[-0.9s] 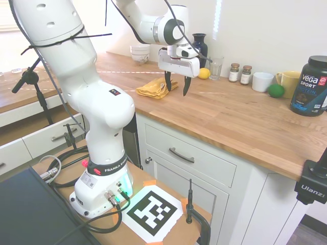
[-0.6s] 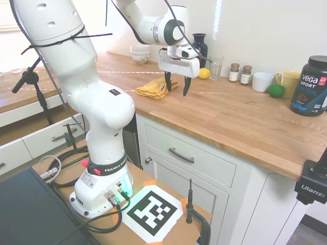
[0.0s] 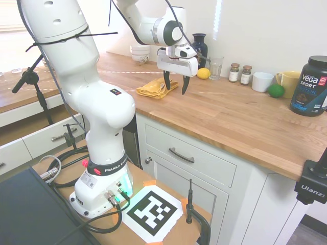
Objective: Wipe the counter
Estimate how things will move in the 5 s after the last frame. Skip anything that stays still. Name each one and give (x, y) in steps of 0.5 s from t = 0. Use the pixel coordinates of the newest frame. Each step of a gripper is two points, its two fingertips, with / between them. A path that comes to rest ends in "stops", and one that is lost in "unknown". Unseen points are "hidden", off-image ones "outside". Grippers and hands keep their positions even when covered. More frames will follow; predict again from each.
yellow cloth: (157, 88) (157, 88) (157, 88) (157, 88) (157, 88) (157, 88) (157, 87) (159, 88) (184, 96) (207, 104) (228, 113)
robot gripper: (169, 90)/(183, 94) (158, 82)/(171, 86) (148, 82)/(160, 86) (149, 84)/(159, 87) (150, 85)/(158, 89) (151, 86)/(156, 88) (152, 85)/(156, 88) (155, 86)/(158, 89) (179, 93)/(183, 96) (202, 101)/(207, 104) (223, 109)/(228, 113)

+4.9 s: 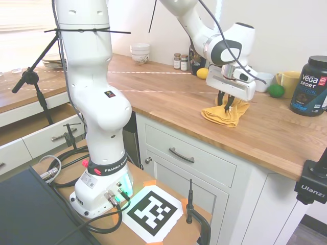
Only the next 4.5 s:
yellow cloth: (225, 112) (240, 116) (228, 112) (212, 105) (191, 99) (168, 92) (152, 85) stops
robot gripper: (220, 108)/(225, 112) (234, 113)/(240, 116) (223, 108)/(228, 112) (206, 102)/(211, 105) (185, 96)/(190, 99) (162, 89)/(167, 92) (147, 83)/(152, 86) (145, 83)/(149, 85) (143, 82)/(149, 85) (140, 82)/(150, 86)

